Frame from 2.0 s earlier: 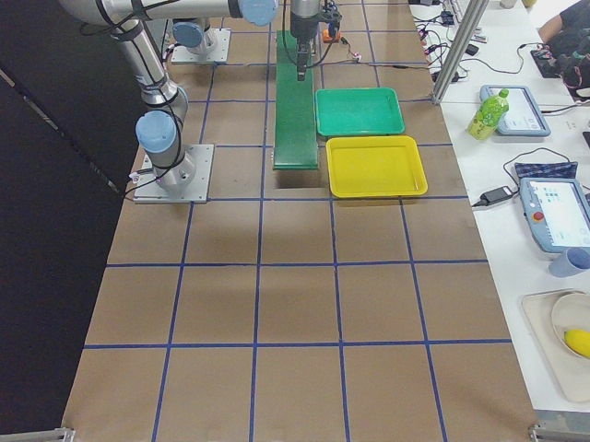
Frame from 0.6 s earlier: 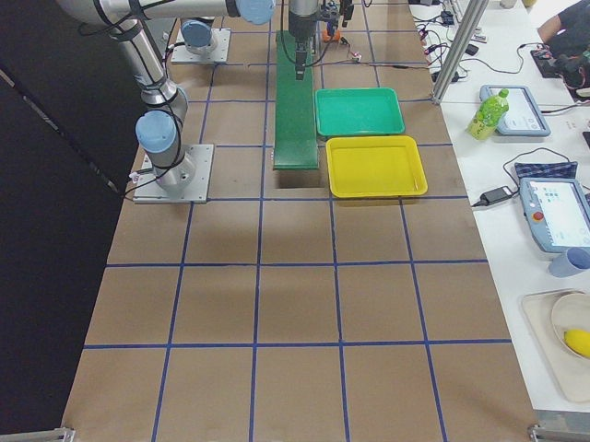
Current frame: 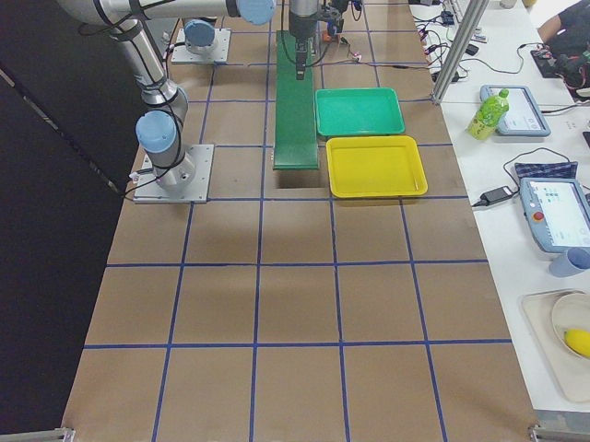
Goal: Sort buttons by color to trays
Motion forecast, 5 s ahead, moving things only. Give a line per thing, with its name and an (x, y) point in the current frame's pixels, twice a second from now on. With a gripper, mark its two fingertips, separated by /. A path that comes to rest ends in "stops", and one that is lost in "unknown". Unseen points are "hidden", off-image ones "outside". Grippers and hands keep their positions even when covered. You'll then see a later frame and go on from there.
orange cylinder: (331, 35) (332, 26) (333, 16) (320, 21) hidden hidden hidden hidden (297, 46) stops
robot's left gripper: (332, 31)/(336, 41) (332, 35)/(334, 41) (335, 23)/(336, 28) (327, 18)/(322, 23) (305, 32)/(296, 34) (303, 36)/(291, 38) (309, 21)/(293, 27) outside/(302, 6) outside (333, 1)/(325, 8) (336, 6)/(326, 12)

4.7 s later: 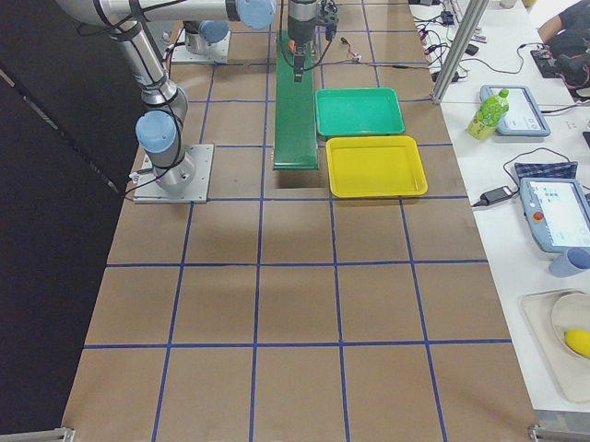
orange cylinder: (297, 49) (297, 51) (297, 54) (297, 56) (297, 59) (297, 62) (297, 65) (297, 68) (298, 71) (298, 74) (298, 78)
robot's left gripper: (334, 3)/(325, 9) (336, 8)/(325, 14) (335, 12)/(324, 17) (335, 14)/(325, 20) (335, 12)/(329, 19) (314, 16)/(313, 23) (300, 34)/(301, 42) (301, 32)/(302, 42) (324, 2)/(325, 12) outside/(330, 4) (336, 2)/(326, 9)

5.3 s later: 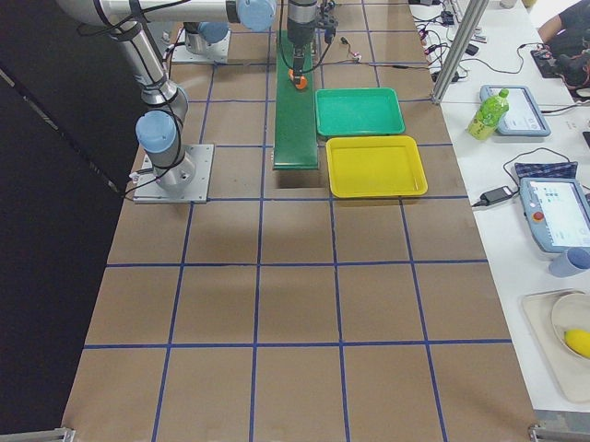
orange cylinder: (298, 79) (298, 82) (298, 85) (298, 88) (298, 90) (298, 92) (298, 95) (298, 98) (298, 101) (298, 104) (298, 107)
robot's left gripper: (335, 4)/(325, 10) (331, 9)/(321, 14) (331, 8)/(323, 13) (328, 5)/(324, 11) (307, 24)/(307, 31) (298, 39)/(298, 47) (305, 30)/(306, 40) outside/(313, 7) outside/(303, 2) (299, 4)/(297, 11) (298, 6)/(297, 12)

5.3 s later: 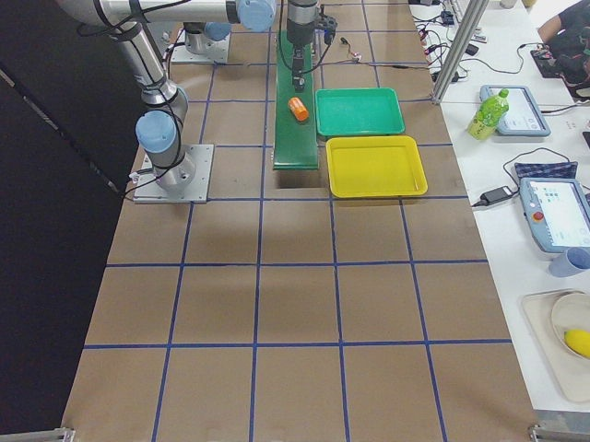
orange cylinder: (298, 109) (298, 112) (298, 115) (299, 118) (299, 121) (299, 124) (299, 127) (299, 130) (299, 133) (299, 136) (300, 139)
green push button: (299, 84) (299, 86) (299, 89) (300, 91) (300, 93) (300, 96) (300, 99) (300, 101) (300, 104) (300, 107) (300, 110)
green push button: hidden hidden hidden (299, 68) (299, 70) (299, 73) (299, 76) (299, 78) (299, 81) (299, 84) (299, 87)
robot's left gripper: (298, 7)/(297, 11) (299, 7)/(298, 11) (301, 22)/(302, 27) (299, 31)/(299, 36) (301, 22)/(301, 30) outside/(316, 7) outside/(318, 0) outside/(317, 4) (316, 3)/(316, 11) (316, 7)/(316, 11) outside/(315, 1)
robot's right gripper: (298, 67)/(296, 84) (297, 67)/(295, 85) (293, 70)/(291, 87) (293, 70)/(291, 88) (293, 70)/(290, 88) (293, 69)/(290, 87) (297, 69)/(294, 87) (311, 70)/(298, 86) (317, 84)/(294, 93) (314, 84)/(291, 90) (314, 96)/(292, 100)

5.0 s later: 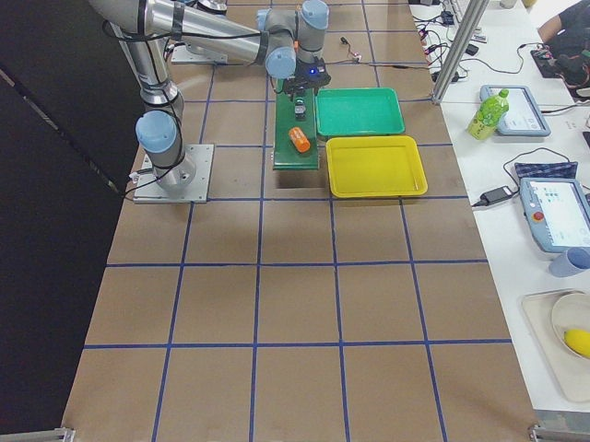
orange cylinder: (300, 139) (300, 142) (300, 146) (300, 149) (301, 152) (302, 156) (302, 171) (302, 185) (306, 195) (313, 203) (315, 205)
green push button: (300, 110) (300, 113) (301, 115) (302, 117) (318, 110) (334, 105) (342, 112) (350, 119) stops
green push button: (299, 87) hidden hidden hidden hidden (300, 100) (300, 102) (300, 105) (300, 108) (300, 111) (303, 112)
robot's left gripper: outside/(315, 1) (310, 11)/(310, 15) (299, 27)/(299, 31) (299, 33)/(299, 39) (312, 15)/(312, 25) outside/(310, 8) (312, 5)/(306, 12) (313, 11)/(308, 18) (311, 13)/(309, 17) (313, 13)/(312, 17) (307, 26)/(307, 31)
robot's right gripper: (314, 95)/(291, 99) (317, 109)/(295, 114) (315, 115)/(294, 119) (311, 119)/(294, 122) (315, 115)/(305, 117) (342, 109)/(333, 113) (352, 114)/(340, 119) (355, 106)/(334, 114) (333, 98)/(311, 106) (314, 108)/(291, 113) (311, 113)/(290, 117)

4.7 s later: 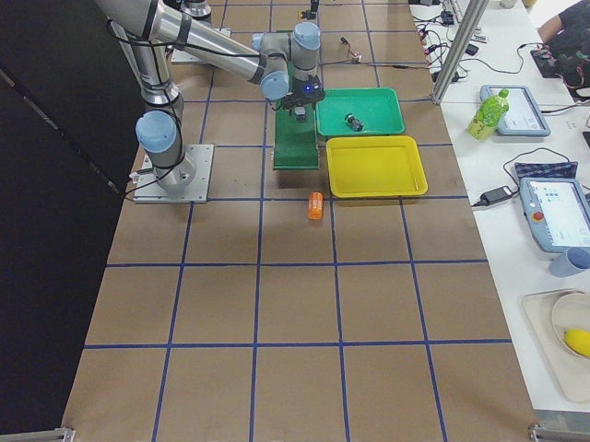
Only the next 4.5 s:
green push button: (300, 112) (305, 111) (311, 110) (318, 109) (330, 115) (342, 120) stops
yellow push button: (308, 15) hidden hidden hidden hidden (296, 45) (296, 48) (296, 51) (296, 54) (296, 57)
robot's left gripper: (313, 16)/(313, 21) (303, 31)/(304, 36) (307, 25)/(307, 35) outside/(319, 1) outside outside stops
robot's right gripper: (312, 109)/(290, 114) (311, 115)/(289, 119) (306, 118)/(295, 121) (324, 107)/(314, 111) (346, 107)/(337, 110) (351, 110)/(340, 115) (357, 100)/(336, 109) (347, 81)/(326, 91) (325, 60)/(307, 75) (311, 51)/(305, 69)

